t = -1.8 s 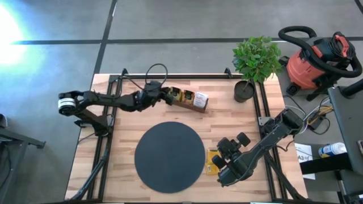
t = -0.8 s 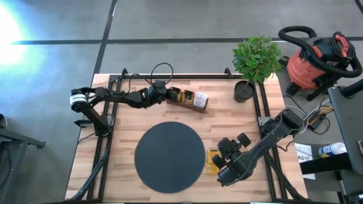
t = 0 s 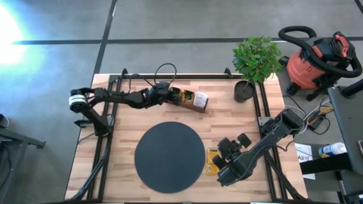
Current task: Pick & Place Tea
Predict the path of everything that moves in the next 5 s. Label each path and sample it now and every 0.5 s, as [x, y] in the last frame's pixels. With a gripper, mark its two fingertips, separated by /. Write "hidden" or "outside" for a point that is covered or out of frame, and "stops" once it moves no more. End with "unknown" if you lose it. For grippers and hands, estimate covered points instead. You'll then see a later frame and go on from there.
robot's left gripper: [176, 92]/[177, 93] [188, 122]/[189, 123] [189, 143]/[190, 144] [203, 149]/[204, 150] [204, 156]/[204, 157] [205, 156]/[205, 157] [201, 160]/[201, 161] [204, 161]/[205, 162] stops
robot's right gripper: [225, 144]/[226, 142] [222, 163]/[224, 161] [221, 166]/[224, 165] [221, 163]/[227, 161] [217, 162]/[223, 161] [213, 158]/[218, 157] [213, 158]/[217, 157] [211, 158]/[215, 158] [211, 158]/[216, 157] [211, 158]/[215, 157] [213, 157]/[219, 157]

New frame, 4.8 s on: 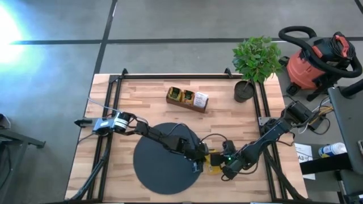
yellow tea bag: [212, 155] [212, 155] [214, 152] [218, 146] [221, 141] [215, 137] [209, 132] [204, 128] stops
robot's left gripper: [205, 161]/[205, 162] [206, 160]/[207, 162] [206, 159]/[206, 161] [205, 153]/[205, 154] [202, 134]/[202, 135] [192, 131]/[193, 131] [192, 131]/[193, 130] [196, 130]/[196, 130] [196, 129]/[197, 128] stops
robot's right gripper: [213, 157]/[218, 157] [210, 157]/[215, 157] [210, 160]/[213, 159] [215, 157]/[215, 157] [228, 142]/[228, 142] [216, 138]/[216, 138] [212, 131]/[212, 131] [211, 127]/[211, 127] stops

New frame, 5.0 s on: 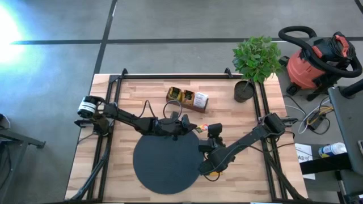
robot's left gripper: [196, 127]/[197, 126] [197, 127]/[198, 126] [200, 129]/[202, 128] [203, 129]/[203, 129] [201, 124]/[201, 124] [191, 114]/[191, 114] [186, 103]/[186, 103] [187, 98]/[187, 98] [187, 101]/[187, 101] [183, 106]/[183, 106] [185, 104]/[185, 105]
robot's right gripper: [209, 127]/[209, 127] [209, 128]/[209, 128] [208, 128]/[208, 128] [209, 130]/[209, 130] [211, 136]/[213, 133] [219, 150]/[223, 143] [220, 151]/[224, 144] stops

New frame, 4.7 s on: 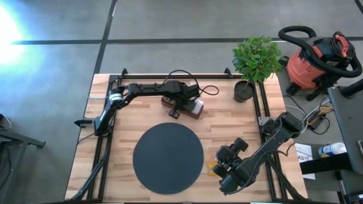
yellow tea bag: [214, 169] [214, 169] [214, 169] [214, 169] [214, 169] [214, 169] [214, 169] [214, 169] [213, 168] [211, 161] [209, 151]
robot's left gripper: [182, 107]/[182, 107] [185, 104]/[185, 105] [187, 100]/[185, 104] [189, 96]/[188, 100] [197, 149]/[195, 153] [195, 159]/[195, 163] [199, 166]/[199, 171] [209, 171]/[209, 175] [207, 170]/[207, 175] [206, 164]/[206, 168] [198, 150]/[198, 154]
robot's right gripper: [221, 152]/[226, 146] [221, 153]/[225, 147] [220, 153]/[225, 147] [221, 154]/[225, 148] [222, 170]/[226, 165] [223, 169]/[227, 166] [219, 170]/[224, 168] [218, 170]/[223, 168] [215, 170]/[219, 168] [217, 170]/[217, 170] [217, 160]/[217, 160]

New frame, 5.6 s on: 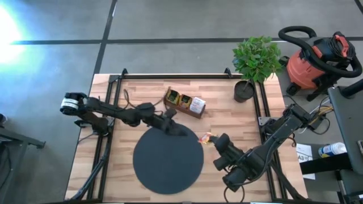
yellow tea bag: [206, 138] [198, 144] [192, 148] [191, 148] [192, 144] [203, 140] [210, 135] [198, 126] [188, 118] stops
robot's left gripper: [188, 137]/[188, 137] [190, 128]/[190, 127] [191, 123]/[191, 122] [189, 128]/[189, 127] [188, 129]/[188, 128] [192, 122]/[191, 123] [185, 127]/[186, 131] [183, 126]/[184, 131] [183, 119]/[185, 123] [186, 112]/[188, 116] [188, 115]/[189, 115]
robot's right gripper: [211, 138]/[211, 138] [202, 139]/[202, 139] [196, 146]/[195, 146] [195, 146]/[195, 146] [194, 143]/[194, 143] [203, 147]/[203, 147] [210, 141]/[211, 141] [192, 121]/[192, 121] [190, 118]/[190, 118] stops

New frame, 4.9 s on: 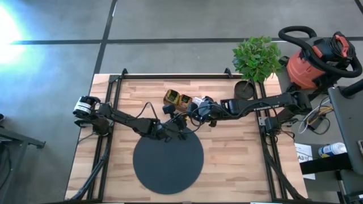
yellow tea bag: [187, 118] [187, 117] [187, 118] [190, 125] [185, 122] [181, 119] [179, 116] [181, 106] [181, 99] stops
robot's left gripper: [188, 114]/[189, 116] [188, 114]/[188, 115] [184, 118]/[184, 118] [188, 126]/[188, 127] [183, 124]/[183, 124] [179, 121]/[179, 122] [179, 119]/[179, 120] [172, 111]/[173, 115] [164, 107]/[167, 110] [158, 110]/[160, 113] [154, 109]/[157, 112]
robot's right gripper: [190, 116]/[190, 116] [188, 114]/[189, 114] [192, 113]/[199, 113] [197, 126]/[199, 119] [190, 123]/[191, 117] [182, 120]/[182, 116] [183, 118]/[183, 118] [188, 107]/[188, 107] [188, 101]/[188, 101] [185, 102]/[185, 102] [187, 104]/[187, 104]

